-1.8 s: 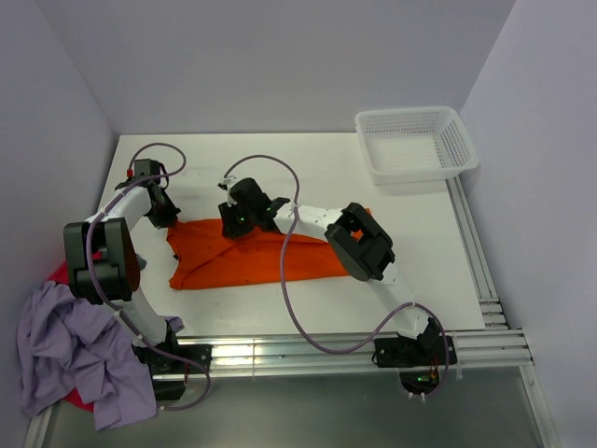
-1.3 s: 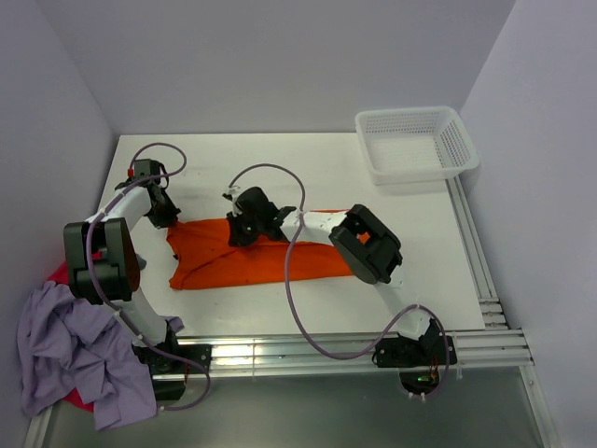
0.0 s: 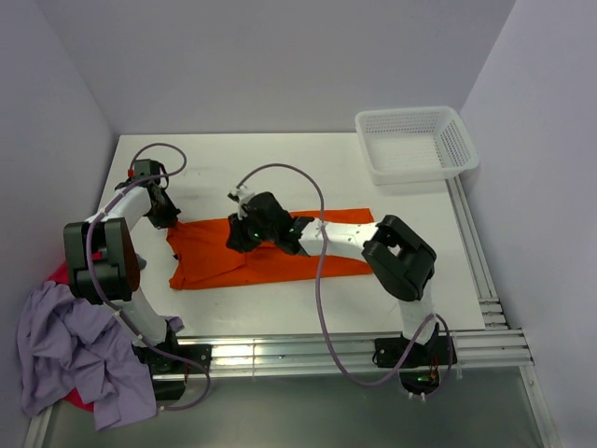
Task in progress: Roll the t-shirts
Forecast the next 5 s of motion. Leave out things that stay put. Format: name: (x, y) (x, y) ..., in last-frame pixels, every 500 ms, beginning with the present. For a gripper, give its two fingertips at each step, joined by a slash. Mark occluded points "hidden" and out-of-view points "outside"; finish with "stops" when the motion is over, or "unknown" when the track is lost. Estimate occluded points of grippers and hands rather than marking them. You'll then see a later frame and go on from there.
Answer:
orange t-shirt: (270, 248) (270, 248) (270, 248) (270, 248) (270, 247) (262, 243) (245, 243) (238, 259) stops
robot's left gripper: (173, 225)/(173, 225) (173, 224)/(173, 224) (174, 221)/(174, 221) (174, 218)/(174, 218) (175, 215)/(175, 215) (172, 201)/(172, 201) (179, 183)/(179, 183) (194, 174)/(204, 169) (149, 176)/(171, 159) (164, 218)/(181, 198) (161, 220)/(178, 200)
robot's right gripper: (227, 246)/(230, 244) (230, 262)/(232, 261) (336, 230)/(340, 230) (358, 239)/(371, 245) (373, 247)/(379, 252) (368, 253)/(368, 253) (320, 297)/(320, 297) (269, 320)/(280, 317) (274, 251)/(285, 248) (279, 251)/(289, 248) (280, 251)/(283, 250)

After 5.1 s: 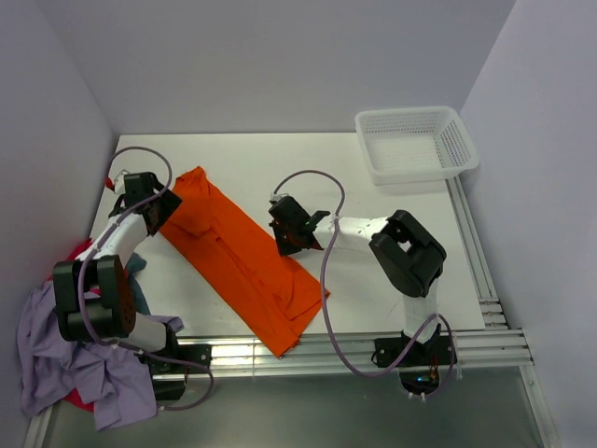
orange t-shirt: (238, 259) (243, 257) (249, 253) (258, 250) (264, 250) (263, 248) (265, 240) (271, 229) stops
robot's left gripper: (161, 223)/(177, 203) (166, 234)/(180, 218) (170, 223)/(180, 212) (220, 187)/(231, 178) (234, 191)/(252, 181) (219, 198)/(238, 187) (227, 199)/(245, 190) (225, 195)/(244, 184) (219, 190)/(238, 179) (238, 183)/(256, 172) (247, 176)/(264, 166)
robot's right gripper: (281, 251)/(281, 251) (284, 248)/(284, 248) (290, 246)/(290, 246) (301, 267)/(301, 267) (300, 258)/(307, 257) (297, 208)/(304, 210) (294, 194)/(297, 195) (299, 182)/(307, 186) (283, 219)/(293, 219) (282, 291)/(292, 287) (287, 295)/(295, 292)

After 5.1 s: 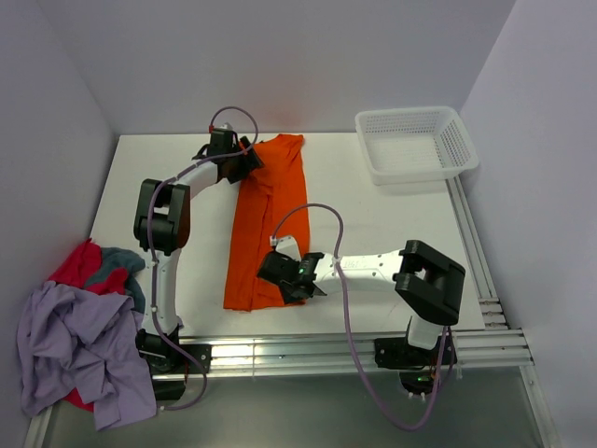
robot's left gripper: (247, 176)/(264, 166) (247, 176)/(264, 166) (246, 177)/(264, 167) (243, 181)/(263, 170) (218, 212)/(241, 200) (211, 270)/(232, 257) (226, 288)/(246, 277) (233, 302)/(247, 294) (240, 304)/(247, 301) (241, 302)/(241, 302) (249, 284)/(249, 284)
robot's right gripper: (289, 296)/(297, 293) (296, 297)/(296, 297) (302, 298)/(302, 298) (302, 305)/(311, 302) (307, 294)/(317, 293) (302, 296)/(307, 296) (302, 296)/(311, 296) (307, 298)/(315, 298) (310, 299)/(314, 298) (316, 297)/(316, 297) (311, 274)/(311, 274)

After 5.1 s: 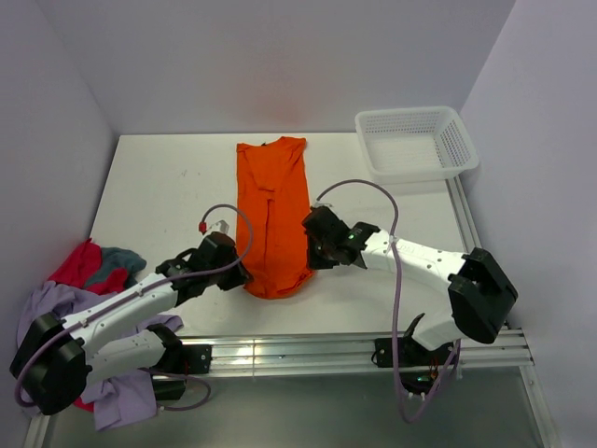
orange t-shirt: (274, 217) (274, 211) (274, 204) stops
robot's left gripper: (250, 277)/(251, 277) (244, 245)/(244, 244) (245, 232)/(245, 232) (247, 225)/(247, 224) (234, 221)/(249, 212) (214, 231)/(233, 217) (223, 258)/(240, 247) (233, 255)/(250, 246) (229, 259)/(247, 251) (238, 254)/(251, 248) (231, 257)/(245, 250)
robot's right gripper: (309, 266)/(309, 266) (312, 240)/(312, 240) (313, 222)/(313, 222) (308, 217)/(308, 217) (304, 207)/(311, 207) (319, 226)/(326, 228) (304, 246)/(314, 246) (305, 253)/(315, 253) (301, 253)/(316, 251) (307, 253)/(316, 253) (308, 250)/(311, 250)

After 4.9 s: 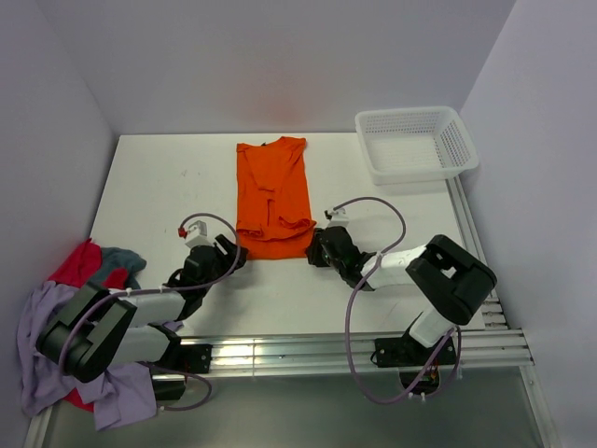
orange t-shirt: (274, 201) (274, 201) (276, 202) (276, 195) (278, 213) (276, 198) (281, 225) (280, 220) (278, 213) (277, 207) (276, 203)
robot's left gripper: (231, 257)/(246, 249) (237, 255)/(241, 253) (242, 247)/(242, 247) (242, 233)/(242, 233) (240, 267)/(240, 267) (241, 230)/(241, 230) (241, 281)/(241, 281) (241, 274)/(241, 274) (242, 253)/(242, 253) (232, 230)/(232, 230) (234, 215)/(234, 215)
robot's right gripper: (307, 250)/(313, 250) (309, 251)/(309, 251) (312, 250)/(312, 250) (312, 231)/(312, 231) (319, 258)/(319, 258) (311, 225)/(311, 225) (330, 274)/(330, 274) (328, 263)/(328, 263) (320, 240)/(320, 240) (314, 224)/(314, 224) (312, 210)/(312, 210)

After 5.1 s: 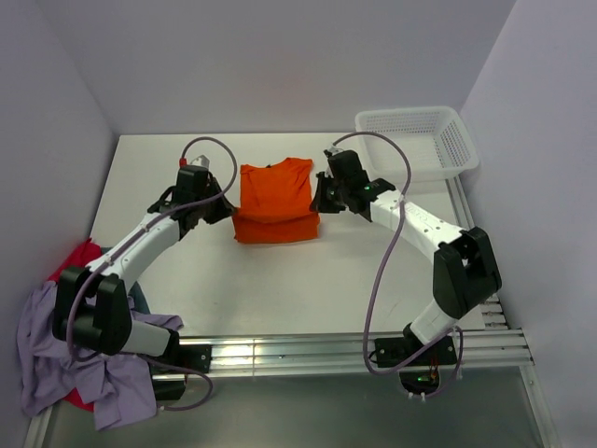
orange t-shirt: (276, 203) (278, 200) (279, 197) (279, 197) (279, 197) (279, 198) (280, 199) (281, 204) (281, 210) (284, 230) (285, 242)
robot's left gripper: (235, 210)/(235, 210) (238, 200)/(238, 200) (240, 185)/(245, 182) (225, 200)/(240, 191) (229, 215)/(243, 207) (233, 221)/(246, 214) (238, 227)/(250, 221) (243, 225)/(249, 222) (251, 231)/(251, 231) (247, 258)/(247, 258) (242, 260)/(242, 260)
robot's right gripper: (312, 208)/(312, 208) (312, 196)/(312, 196) (309, 180)/(323, 184) (316, 200)/(334, 204) (304, 215)/(319, 216) (301, 221)/(315, 223) (309, 229)/(323, 230) (307, 227)/(316, 227) (310, 235)/(310, 235) (309, 271)/(309, 271) (300, 286)/(306, 284)

